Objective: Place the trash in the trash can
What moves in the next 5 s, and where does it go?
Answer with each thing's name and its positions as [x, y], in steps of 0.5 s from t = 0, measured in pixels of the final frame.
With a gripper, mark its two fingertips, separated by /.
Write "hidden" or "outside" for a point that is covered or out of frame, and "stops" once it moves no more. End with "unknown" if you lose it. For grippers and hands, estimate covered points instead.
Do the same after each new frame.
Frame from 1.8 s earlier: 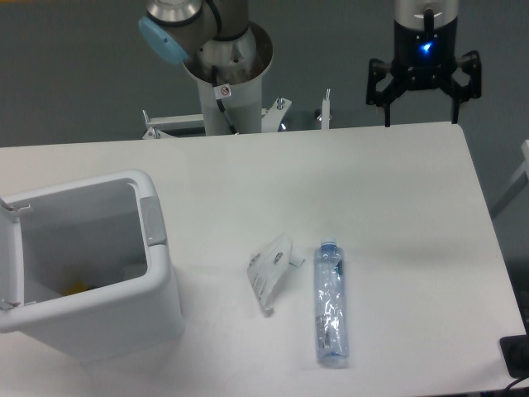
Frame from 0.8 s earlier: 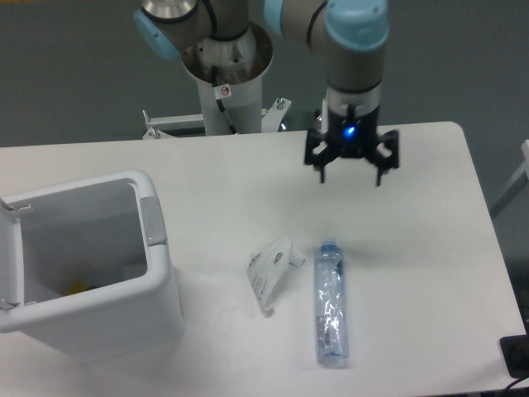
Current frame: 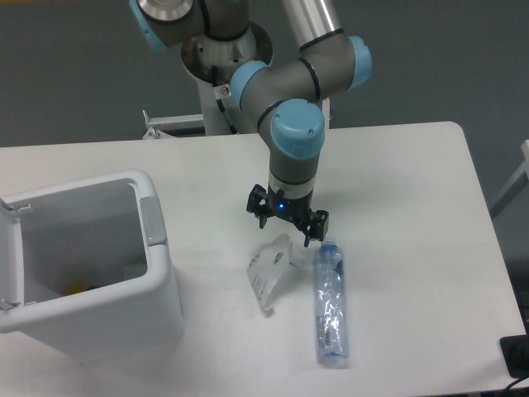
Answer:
white crumpled wrapper: [272, 271] [272, 276] [277, 285] [289, 299] [189, 266] [94, 244] [77, 262] [90, 285] stops
gripper: [304, 241]/[263, 224] [284, 246]/[284, 246] [287, 247]/[287, 247] [302, 260]/[302, 260] [203, 199]/[203, 199] [97, 200]/[97, 200] [105, 210]/[92, 204] [147, 206]/[85, 185] [356, 251]/[300, 252] [378, 303]/[328, 300] [350, 332]/[304, 327]

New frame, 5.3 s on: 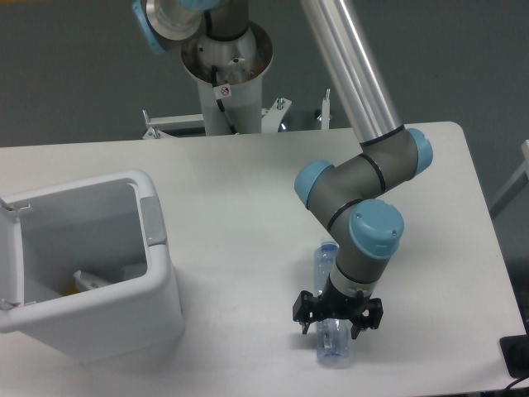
clear plastic bottle: [331, 304] [331, 304] [332, 305] [332, 312] [252, 306] [122, 268] [60, 255] [56, 256] [101, 264] [121, 268] [121, 268]
gripper: [352, 335]/[306, 330] [354, 334]/[309, 331] [344, 336]/[317, 335] [359, 346]/[325, 343] [288, 344]/[239, 332] [115, 299]/[64, 275] [35, 283]/outside [47, 292]/[1, 266] [73, 289]/[5, 252] [249, 267]/[175, 247] [380, 209]/[314, 218]

